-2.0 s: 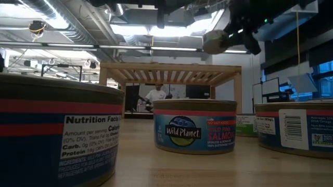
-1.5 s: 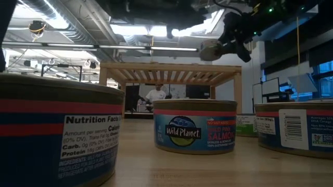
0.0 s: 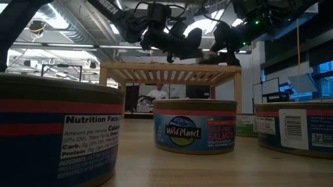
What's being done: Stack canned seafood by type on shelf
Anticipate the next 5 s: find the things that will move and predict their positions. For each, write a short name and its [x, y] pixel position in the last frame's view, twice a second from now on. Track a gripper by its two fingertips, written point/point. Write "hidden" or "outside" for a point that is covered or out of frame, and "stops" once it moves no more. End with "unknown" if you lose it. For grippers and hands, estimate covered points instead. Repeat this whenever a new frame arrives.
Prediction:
robot's left gripper: [203, 55]/[203, 55] [206, 53]/[206, 52] [209, 46]/[209, 46] [209, 53]/[209, 53] [205, 60]/[205, 60] [204, 50]/[204, 50] [193, 33]/[194, 33] [148, 15]/[148, 15] [111, 36]/[112, 33] [84, 79]/[87, 75] [76, 95]/[78, 92]
robot's right gripper: [210, 63]/[208, 55] [209, 63]/[207, 55] [209, 63]/[207, 54] [209, 63]/[207, 54] [209, 63]/[207, 54] [213, 59]/[212, 50] [211, 49]/[209, 38] [203, 28]/[200, 17] outside [218, 20]/[201, 13] [216, 47]/[198, 38]

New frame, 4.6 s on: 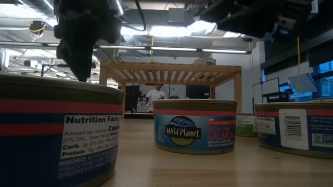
blue and pink salmon can: hidden hidden hidden hidden hidden hidden hidden [137, 119] [143, 118] [145, 118] [151, 117]
robot's left gripper: [82, 84]/[85, 79] [78, 94]/[80, 91] [75, 94]/[76, 91] [68, 107]/[70, 105] [69, 108]/[70, 107] [74, 106]/[74, 106] [95, 106]/[95, 106] [128, 107]/[128, 107] [132, 107]/[132, 107] [132, 107]/[132, 107] [140, 103]/[140, 103]
robot's right gripper: [217, 28]/[200, 20] [216, 48]/[198, 38] [216, 48]/[198, 38] [216, 48]/[198, 38] [216, 48]/[198, 38] [216, 48]/[198, 38] [216, 47]/[198, 38] [217, 51]/[199, 42] [212, 99]/[195, 85] [202, 103]/[187, 88] [201, 103]/[186, 88]

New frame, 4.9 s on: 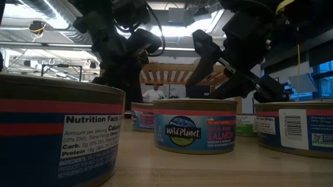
blue and pink salmon can: [151, 117] [150, 117] [153, 118] [155, 118] [157, 117] [149, 108] [155, 108] [156, 108] [158, 108] [160, 108] [162, 108]
robot's left gripper: [139, 103]/[139, 103] [138, 105]/[138, 105] [138, 111]/[138, 111] [141, 110]/[141, 110] [141, 114]/[141, 114] [130, 122]/[130, 122] [133, 120]/[133, 120] [134, 120]/[134, 120] [139, 117]/[139, 117] [147, 113]/[147, 113] [149, 113]/[149, 113]
robot's right gripper: [202, 103]/[187, 88] [201, 103]/[186, 88] [186, 84]/[175, 68] [193, 93]/[180, 77] [199, 100]/[184, 84] [202, 97]/[186, 80] [188, 91]/[177, 75] [179, 83]/[170, 71] [178, 75]/[167, 65] [179, 79]/[168, 69] [177, 94]/[165, 82]

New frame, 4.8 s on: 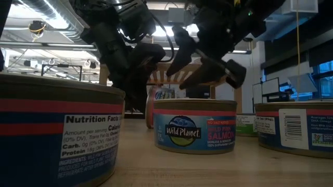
blue and pink salmon can: [160, 108] [163, 109] [165, 108] [166, 108] [166, 108] [169, 107] [171, 106] [175, 106] [174, 105] [164, 89] [153, 70]
robot's left gripper: [147, 113]/[147, 113] [156, 108]/[156, 108] [162, 105]/[162, 105] [162, 105]/[162, 105] [162, 105]/[162, 105] [161, 104]/[161, 104] [169, 98]/[169, 98] [173, 94]/[173, 94] [173, 94]/[173, 94] [168, 80]/[168, 80] [159, 51]/[159, 51]
robot's right gripper: [180, 89]/[168, 77] [177, 94]/[165, 81] [173, 90]/[162, 78] [172, 90]/[162, 78] [172, 90]/[159, 74] [180, 96]/[165, 83] [184, 99]/[168, 86] [191, 103]/[172, 92] [188, 102]/[176, 94] [187, 101]/[176, 94] [171, 82]/[162, 75]

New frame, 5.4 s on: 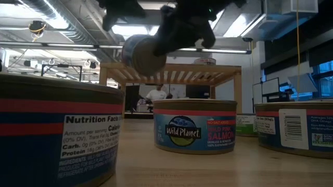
blue and pink salmon can: [144, 55] [143, 32] [146, 41] [146, 53] [145, 54] [145, 55] [145, 58] stops
robot's left gripper: [146, 16]/[146, 16] [140, 7]/[140, 7] [145, 12]/[145, 12] [150, 31]/[150, 31] [151, 41]/[151, 41] [150, 44]/[150, 44] [147, 49]/[147, 49] [147, 47]/[147, 47] [148, 31]/[148, 31] [130, 28]/[130, 28] [124, 27]/[124, 27]
robot's right gripper: [156, 52]/[151, 46] [153, 31]/[150, 22] [154, 40]/[152, 30] [153, 56]/[150, 46] [152, 55]/[150, 45] [153, 60]/[149, 45] [157, 62]/[152, 48] [159, 56]/[154, 41] [161, 48]/[156, 31] [193, 72]/[181, 58] [224, 79]/[205, 67]

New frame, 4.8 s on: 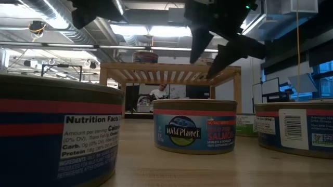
robot's left gripper: [121, 21]/[121, 21] [145, 31]/[145, 31] [161, 68]/[161, 68] [166, 77]/[166, 77] [159, 97]/[165, 86] [151, 106]/[162, 90] [149, 106]/[160, 89] [147, 106]/[158, 89] [149, 108]/[160, 91] stops
robot's right gripper: [209, 77]/[193, 63] [245, 56]/[223, 53] [268, 39]/[232, 50] [237, 35]/[204, 43] [236, 34]/[204, 42] [252, 36]/[213, 41] [267, 53]/[230, 46] [263, 52]/[227, 44] [273, 37]/[234, 28] [274, 69]/[239, 52] [252, 75]/[221, 50]

